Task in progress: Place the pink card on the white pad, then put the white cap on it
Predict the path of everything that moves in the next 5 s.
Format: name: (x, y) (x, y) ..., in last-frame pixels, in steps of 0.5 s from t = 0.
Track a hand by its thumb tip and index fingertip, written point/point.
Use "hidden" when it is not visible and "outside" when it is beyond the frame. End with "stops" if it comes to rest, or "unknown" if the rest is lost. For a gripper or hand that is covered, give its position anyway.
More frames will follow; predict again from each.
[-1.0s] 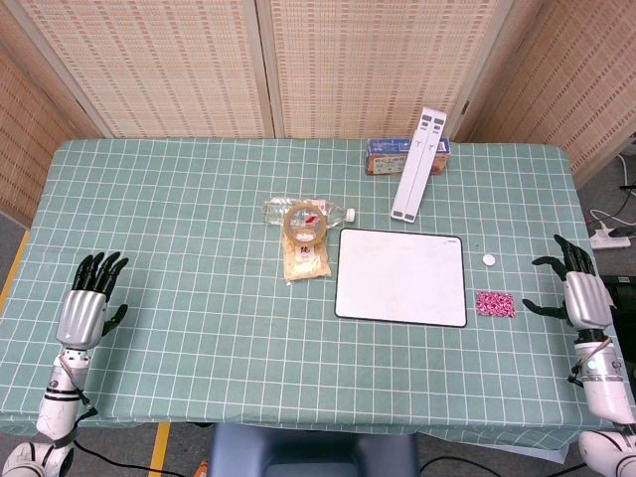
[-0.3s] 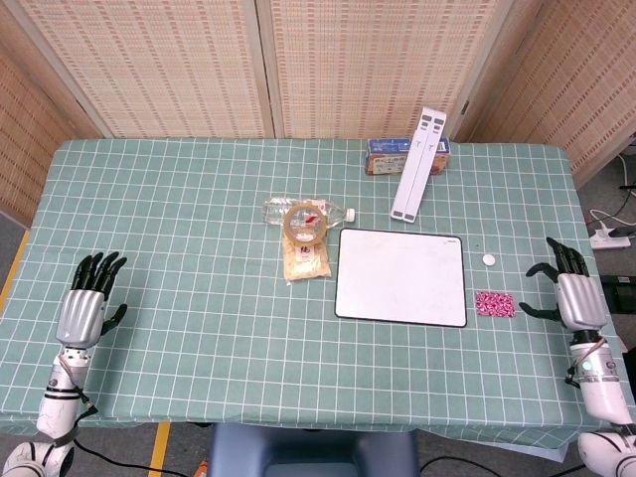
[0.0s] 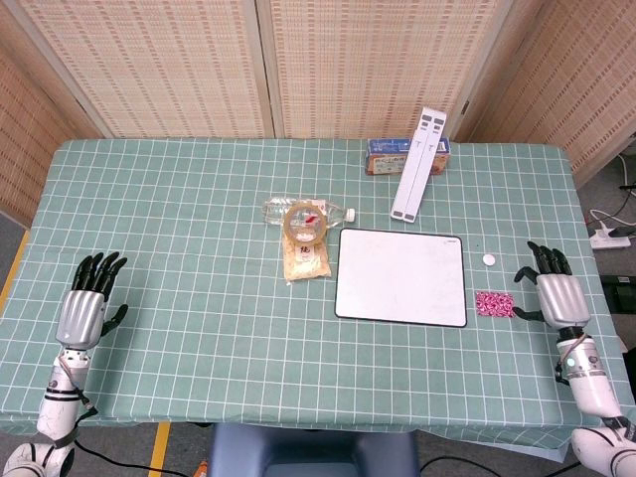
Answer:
pink patterned card: (495, 304) (495, 304) (495, 304) (495, 304) (494, 303) (482, 295) (437, 269) (416, 272) stops
right robot hand: (514, 309)/(516, 280) (504, 321)/(501, 287) (505, 320)/(502, 286) (501, 320)/(498, 290) (500, 318)/(498, 290) (489, 308)/(487, 282) (445, 283)/(442, 257) (424, 286)/(420, 256) (441, 286)/(434, 236) (494, 273)/(495, 242) (494, 270)/(496, 250)

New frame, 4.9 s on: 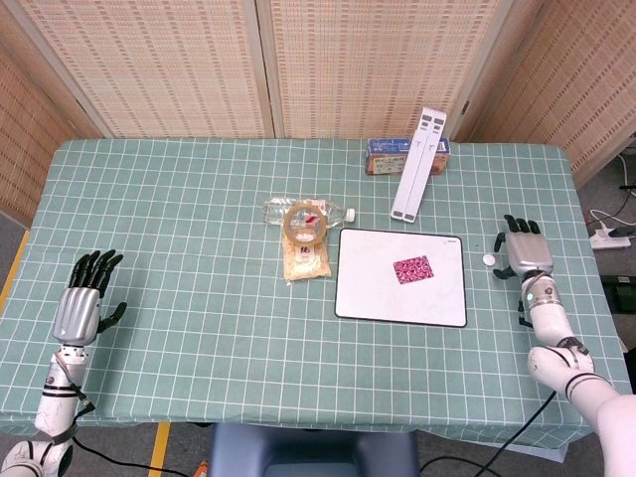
small round white cap: (489, 259) (489, 259) (489, 259) (489, 259) (489, 259) (489, 259) (489, 259) (487, 258) (456, 257) (427, 262) (419, 266)
right robot hand: (494, 271)/(496, 250) (495, 267)/(495, 249) (496, 266)/(493, 250) (493, 266)/(491, 251) (492, 267)/(490, 252) (490, 268)/(488, 252) (489, 268)/(488, 252) (488, 266)/(486, 251) (458, 265)/(455, 249) (430, 271)/(425, 255) (423, 275)/(416, 259)

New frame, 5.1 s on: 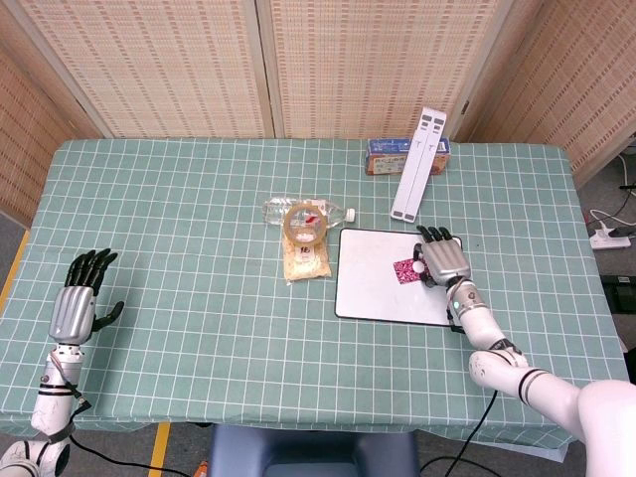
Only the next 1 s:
right robot hand: (422, 275)/(415, 259) (430, 277)/(423, 241) (530, 285)/(539, 243)

